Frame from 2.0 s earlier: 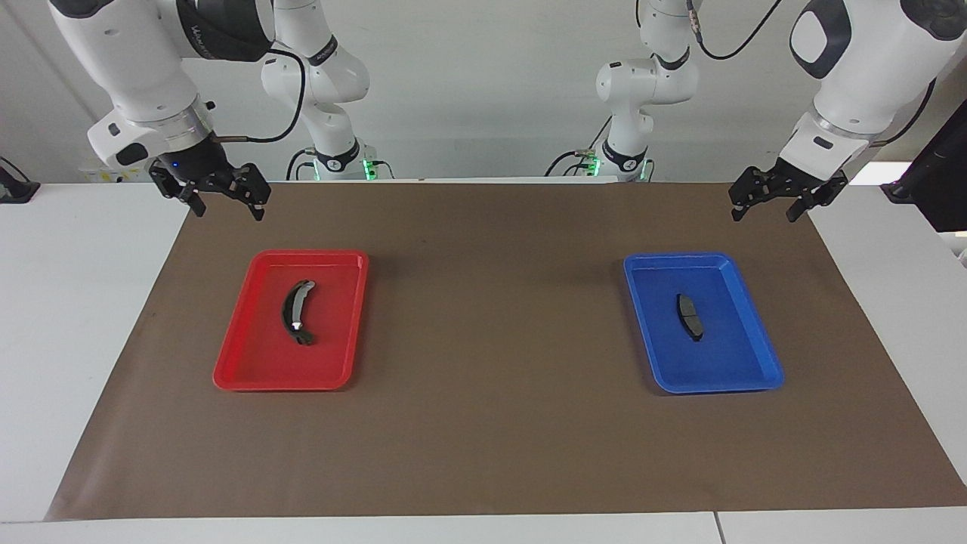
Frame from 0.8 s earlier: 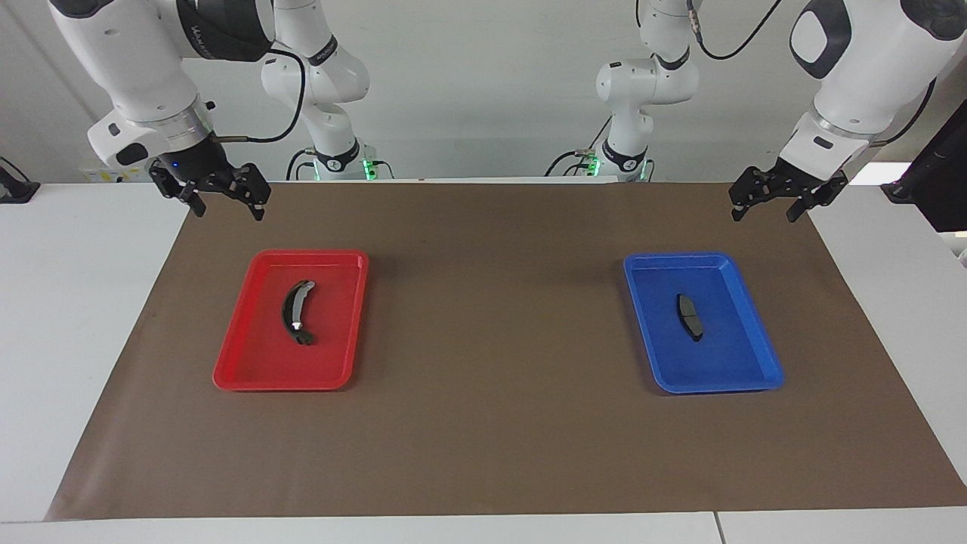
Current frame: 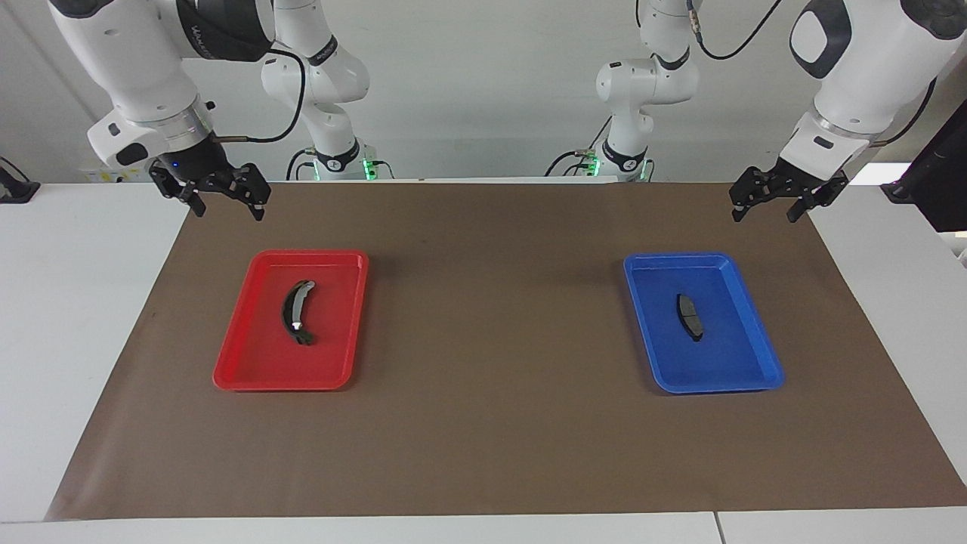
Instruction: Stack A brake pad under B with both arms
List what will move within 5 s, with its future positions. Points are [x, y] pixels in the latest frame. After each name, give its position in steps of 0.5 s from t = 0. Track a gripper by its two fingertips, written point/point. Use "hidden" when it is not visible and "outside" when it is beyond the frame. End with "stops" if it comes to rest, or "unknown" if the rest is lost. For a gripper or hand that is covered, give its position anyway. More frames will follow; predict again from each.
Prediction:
small flat dark brake pad: [689, 316] [689, 316] [689, 316] [689, 316] [689, 316] [690, 316] [688, 312] [614, 305] [534, 314] [513, 322] [512, 323]
robot's left gripper: [739, 217]/[791, 217] [734, 237]/[784, 237] [706, 273]/[751, 273] [682, 307]/[722, 307] [674, 317]/[712, 317] [682, 320]/[699, 320] [686, 314]/[704, 314] [602, 307]/[620, 308] [519, 315]/[536, 316] [500, 326]/[519, 326] [522, 314]/[563, 313]
robot's right gripper: [202, 212]/[257, 216] [202, 212]/[257, 216] [203, 212]/[257, 216] [203, 212]/[257, 216] [203, 212]/[257, 216] [203, 212]/[257, 216] [203, 212]/[257, 216] [233, 254]/[282, 255] [266, 300]/[309, 298] [272, 311]/[313, 309] [282, 316]/[308, 315]

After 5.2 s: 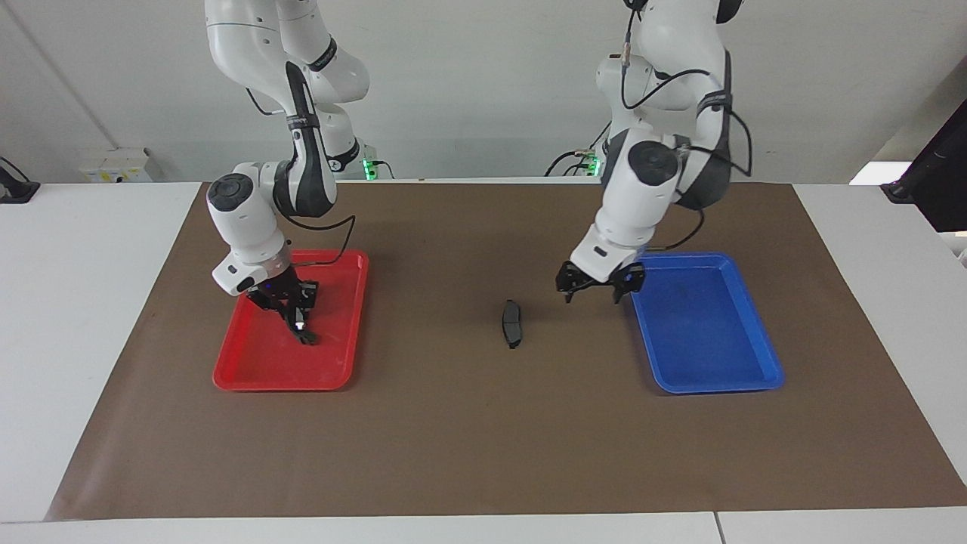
curved black and silver brake shoe: [299, 311] [325, 306] [403, 305] [484, 313] [503, 311] [508, 311] stops
robot's left gripper: [569, 299]/[613, 300] [703, 261]/[750, 265] [741, 212]/[790, 215] [745, 201]/[795, 204] stops
robot's right gripper: [286, 317]/[305, 316] [288, 311]/[308, 310] [398, 304]/[418, 303] [468, 319]/[487, 318] [489, 315]/[507, 315] [493, 318]/[511, 318] [490, 320]/[508, 320] [492, 321]/[510, 321] [476, 320]/[516, 321] [357, 315]/[404, 323] [233, 259]/[285, 268]

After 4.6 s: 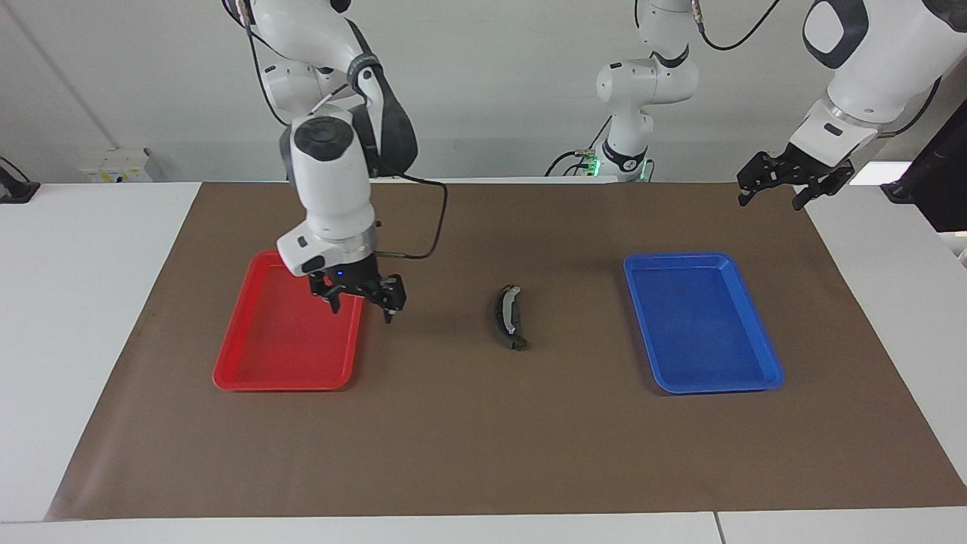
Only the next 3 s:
robot's right gripper: [339, 310]/[387, 319] [227, 249]/[279, 258] [202, 206]/[255, 214] [208, 208]/[260, 215] [217, 201]/[272, 205] [198, 202]/[253, 206] [200, 204]/[255, 207]

